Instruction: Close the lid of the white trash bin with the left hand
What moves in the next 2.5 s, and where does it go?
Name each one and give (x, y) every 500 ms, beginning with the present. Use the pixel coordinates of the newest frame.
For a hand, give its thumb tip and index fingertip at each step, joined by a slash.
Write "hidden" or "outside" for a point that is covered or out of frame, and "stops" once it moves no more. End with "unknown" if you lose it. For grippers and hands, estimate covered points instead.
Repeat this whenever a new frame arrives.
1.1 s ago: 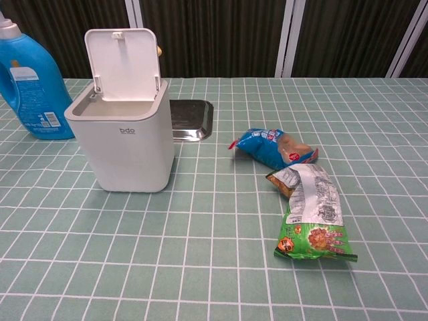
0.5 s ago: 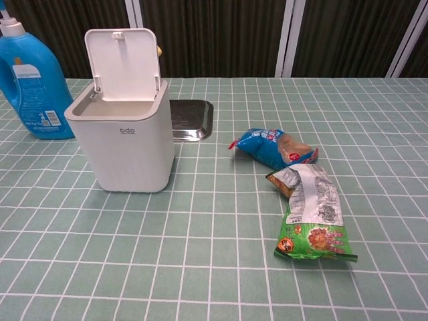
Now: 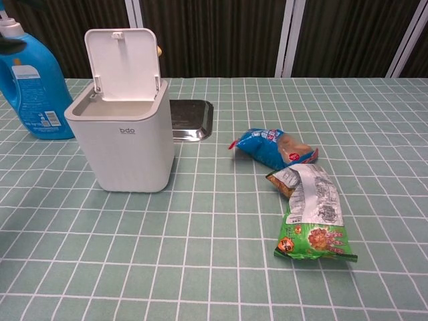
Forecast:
white trash bin lid: (124, 65) (123, 65) (121, 78) (119, 97) stops
left robot hand: (26, 44)/(47, 7) (115, 42)/(125, 18) (103, 77)/(118, 55) (81, 102)/(113, 82) (67, 83)/(109, 43) outside

